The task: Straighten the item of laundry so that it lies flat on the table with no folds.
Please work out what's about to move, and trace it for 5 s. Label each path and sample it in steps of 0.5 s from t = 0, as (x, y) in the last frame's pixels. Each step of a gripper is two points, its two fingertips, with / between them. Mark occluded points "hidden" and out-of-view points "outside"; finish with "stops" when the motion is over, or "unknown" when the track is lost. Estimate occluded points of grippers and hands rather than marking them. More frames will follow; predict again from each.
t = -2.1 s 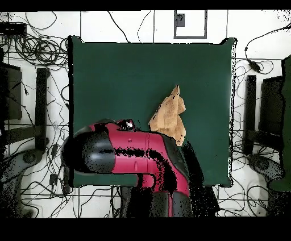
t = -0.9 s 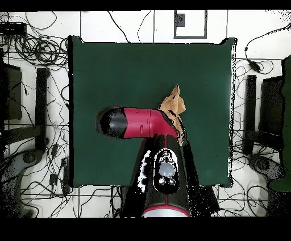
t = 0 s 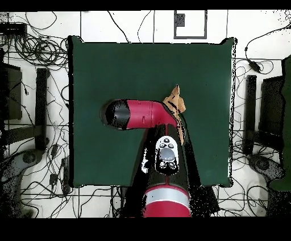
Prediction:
gripper: (127, 110)/(136, 109) (136, 107)/(145, 106) (149, 102)/(158, 102) (158, 101)/(167, 101) (164, 97)/(173, 99) (166, 94)/(176, 95) (172, 91)/(181, 93) (174, 90)/(183, 91) (173, 90)/(182, 91) (170, 96)/(179, 97) (165, 101)/(174, 101)

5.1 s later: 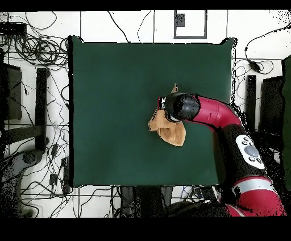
tan towel: (168, 118) (168, 117) (167, 117) (167, 117) (164, 112) (158, 108) (158, 107) (156, 106) (146, 102) (133, 101) (132, 101)
gripper: (164, 101)/(172, 102) (158, 101)/(166, 101) (161, 99)/(161, 99) (160, 99)/(160, 99) (153, 96)/(153, 96) (144, 93)/(144, 93) (145, 92)/(145, 92) (143, 93)/(143, 93) (130, 91)/(130, 91) (113, 95)/(113, 95) (110, 95)/(110, 95)

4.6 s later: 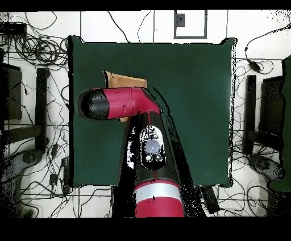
tan towel: (131, 100) (132, 102) (132, 103) (131, 102) (126, 101) (121, 100) (120, 100) (120, 100) stops
gripper: (112, 95)/(112, 95) (110, 95)/(110, 95) (114, 97)/(114, 97) (110, 95)/(110, 95) (103, 94)/(103, 94) (98, 95)/(98, 95) (98, 93)/(98, 93) (97, 93)/(97, 93) (95, 93)/(103, 93) stops

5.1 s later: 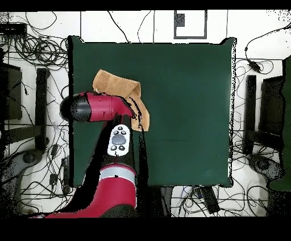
gripper: (96, 94)/(105, 94) (94, 93)/(104, 92) (92, 91)/(103, 91) (98, 88)/(110, 89) (105, 87)/(117, 89) (116, 87)/(127, 88) (142, 85)/(153, 87) (159, 84)/(170, 87) (153, 78)/(164, 80) (148, 78)/(159, 79) (146, 79)/(156, 80)

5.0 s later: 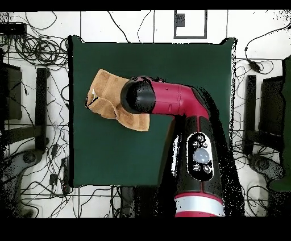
gripper: (146, 80)/(156, 81) (144, 82)/(154, 83) (140, 85)/(150, 85) (139, 87)/(148, 87) (140, 88)/(149, 89) (150, 85)/(160, 87) (154, 89)/(165, 90) (152, 95)/(163, 96) (150, 99)/(160, 99) (146, 103)/(156, 104) (143, 107)/(153, 107)

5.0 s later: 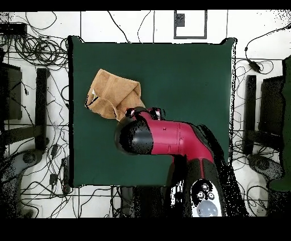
gripper: (143, 107)/(153, 107) (142, 113)/(153, 113) (142, 115)/(152, 116) (142, 121)/(152, 120) (140, 124)/(149, 123) (137, 125)/(146, 124) (136, 123)/(144, 122) (136, 122)/(144, 121) (140, 120)/(140, 120) (140, 120)/(140, 120) (146, 118)/(146, 118)

